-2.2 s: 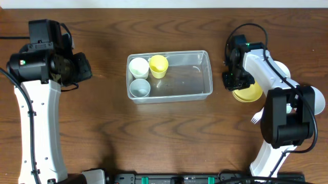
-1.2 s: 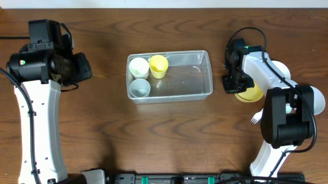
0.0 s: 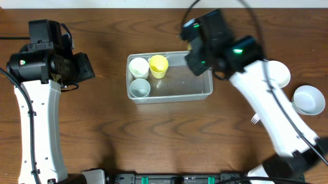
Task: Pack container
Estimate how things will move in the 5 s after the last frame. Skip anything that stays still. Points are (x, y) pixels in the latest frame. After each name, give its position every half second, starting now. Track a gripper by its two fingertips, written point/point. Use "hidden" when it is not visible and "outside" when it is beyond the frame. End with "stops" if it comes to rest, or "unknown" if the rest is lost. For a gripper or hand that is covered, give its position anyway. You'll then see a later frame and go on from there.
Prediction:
yellow bowl: (202, 48) (197, 59) (191, 70) (189, 76) (188, 77) (188, 79) (189, 82) stops
robot's right gripper: (191, 59)/(191, 59) (182, 74)/(182, 74) (178, 79)/(185, 73) (183, 76)/(183, 76) (174, 87)/(174, 87) (176, 96)/(176, 96) (171, 101)/(171, 101) (181, 86)/(185, 85) (252, 45)/(276, 46) (255, 65)/(274, 66) (252, 77)/(262, 77)

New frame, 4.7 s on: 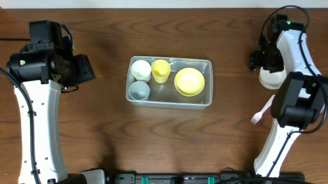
white bowl: (274, 75) (273, 76) (273, 73) (238, 53) (207, 63) (195, 77) (191, 81) stops
robot's right gripper: (252, 71)/(269, 72) (257, 77)/(259, 77) (259, 78)/(259, 78) (227, 50)/(227, 50) (187, 75)/(187, 75) (184, 83)/(184, 83) (182, 83)/(185, 80) (232, 47)/(247, 49) (304, 77)/(323, 91) (292, 91)/(309, 104) (292, 95)/(302, 102)

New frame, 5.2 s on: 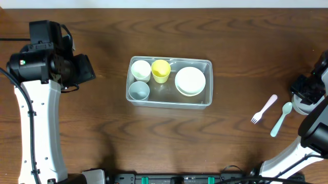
grey bowl: (309, 101) (309, 102) (307, 105) (302, 102) hidden hidden hidden (191, 80) stops
robot's right gripper: (293, 94)/(302, 101) (295, 94)/(297, 96) (296, 95)/(296, 95) (283, 66)/(283, 66) (210, 59)/(210, 59) (184, 79)/(184, 79) (180, 81)/(184, 78) (201, 56)/(216, 54) (272, 72)/(292, 84) (256, 99)/(271, 112) (254, 104)/(269, 117)

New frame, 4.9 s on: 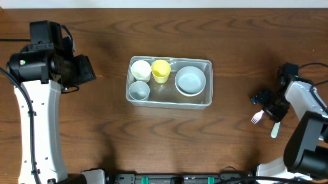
pale pink fork: (264, 109) (264, 109) (264, 109) (263, 109) (263, 106) (250, 88) (194, 63) (169, 87) (171, 90) (173, 94) (174, 95)
robot's right gripper: (255, 104)/(270, 117) (254, 104)/(267, 116) (258, 108)/(263, 113) (259, 109)/(262, 112) (260, 109)/(261, 111) (256, 75)/(258, 76) (187, 76)/(188, 74) (173, 90)/(173, 89) (175, 97)/(176, 91) (173, 94)/(177, 85) (218, 61)/(246, 57)

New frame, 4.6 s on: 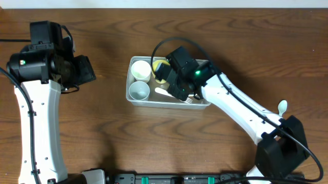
mint green spoon: (279, 119) (279, 119) (279, 119) (279, 119) (279, 119) (279, 119) (279, 119) (277, 118) (276, 117) (259, 98) (232, 66)
robot's right gripper: (172, 90)/(178, 81) (246, 61)/(276, 65) (292, 98)/(315, 117) (271, 109)/(293, 123) (267, 109)/(289, 121) (266, 108)/(287, 120) (271, 111)/(282, 117) (274, 113)/(279, 115) (276, 113)/(278, 115) (271, 112)/(273, 113) (233, 59)/(235, 58)

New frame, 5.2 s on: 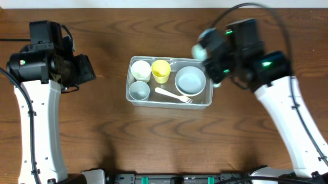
mint green spoon: (207, 65) (195, 78) (183, 90) (171, 102) stops
robot's left gripper: (76, 77)/(92, 71) (76, 77)/(92, 71) (76, 77)/(92, 71) (75, 77)/(92, 71) (85, 72)/(114, 70) (84, 72)/(114, 70) (69, 88)/(104, 87) (69, 132)/(103, 131) (73, 134)/(106, 133) stops
robot's right gripper: (200, 65)/(201, 64) (171, 83)/(172, 82) (169, 91)/(173, 83) (172, 76)/(180, 67) (238, 41)/(270, 44) (268, 53)/(300, 64) (266, 84)/(298, 95) (264, 113)/(294, 125) (261, 116)/(290, 128) (261, 117)/(289, 128) (242, 102)/(272, 100)

